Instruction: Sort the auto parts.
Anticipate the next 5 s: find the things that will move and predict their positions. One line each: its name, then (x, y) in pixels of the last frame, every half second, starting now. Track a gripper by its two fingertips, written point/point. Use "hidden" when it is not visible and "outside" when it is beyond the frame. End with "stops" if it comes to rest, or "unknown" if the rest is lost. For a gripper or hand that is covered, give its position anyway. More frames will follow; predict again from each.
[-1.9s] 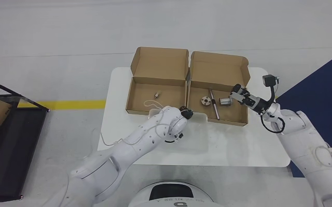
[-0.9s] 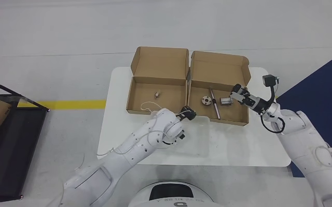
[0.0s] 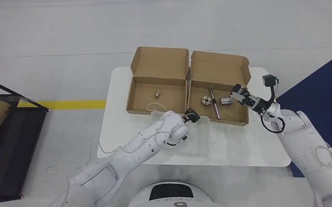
left gripper: (182, 134)/(178, 130) (182, 134)/(180, 131) (182, 134)/(181, 132) (184, 128)/(183, 126) (186, 122)/(185, 120) (188, 116)/(187, 114) (185, 108)/(184, 106) (182, 100)/(182, 98) (162, 78)/(161, 80) (165, 76)/(164, 78) (171, 84)/(170, 84)

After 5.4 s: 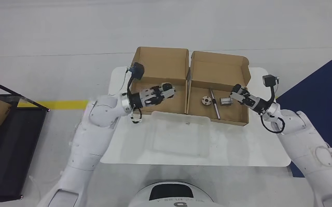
left gripper: (175, 91)/(174, 90) (170, 92)/(169, 90) (164, 93)/(164, 90) (180, 96)/(177, 93) (183, 104)/(179, 100) (186, 121)/(178, 112) (186, 132)/(175, 118) (185, 137)/(175, 120) (186, 136)/(177, 119) (188, 135)/(179, 119) (190, 134)/(181, 119)

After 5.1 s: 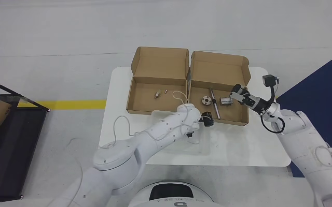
left gripper: (190, 134)/(182, 119) (190, 133)/(182, 118) (191, 133)/(182, 117) (191, 133)/(181, 116) (191, 136)/(177, 116) (191, 138)/(176, 117) (189, 139)/(173, 118) (188, 140)/(171, 118) (187, 142)/(169, 116) (190, 145)/(170, 113) (184, 146)/(164, 112)
right gripper: (230, 94)/(233, 90) (230, 94)/(233, 90) (230, 94)/(233, 90) (230, 94)/(233, 90) (230, 94)/(233, 90) (230, 94)/(233, 90) (230, 94)/(233, 90) (230, 94)/(233, 90) (233, 94)/(236, 90) (247, 96)/(247, 91) (246, 97)/(246, 92)

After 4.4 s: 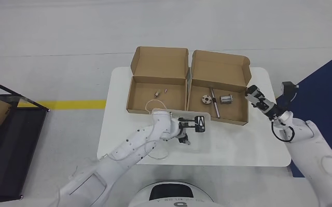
left gripper: (190, 144)/(170, 113) (189, 147)/(167, 113) (164, 138)/(150, 109) (151, 135)/(141, 108) (147, 136)/(137, 109) stops
right gripper: (246, 96)/(246, 91) (249, 97)/(248, 92) (233, 100)/(238, 94) (213, 109)/(222, 100) (191, 122)/(204, 108) (183, 127)/(196, 112) (185, 126)/(196, 114) (186, 125)/(195, 115) stops

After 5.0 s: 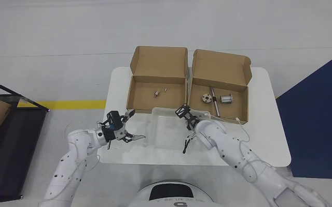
right gripper: (186, 123)/(193, 116) (185, 122)/(192, 115) (185, 121)/(191, 115) (185, 120)/(191, 115) (187, 123)/(194, 118) (188, 122)/(194, 117) (187, 120)/(193, 116) (187, 119)/(191, 115) stops

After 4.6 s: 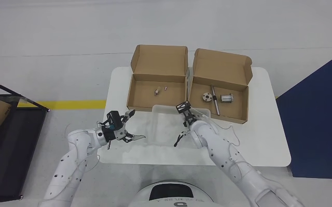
right gripper: (187, 116)/(189, 114) (187, 117)/(189, 116) (187, 119)/(189, 117) (187, 120)/(189, 119) (190, 118)/(192, 116) (199, 107)/(201, 106) (198, 105)/(200, 104) (193, 104)/(194, 103) (192, 105)/(193, 103) (195, 96)/(197, 96) (205, 76)/(205, 78)

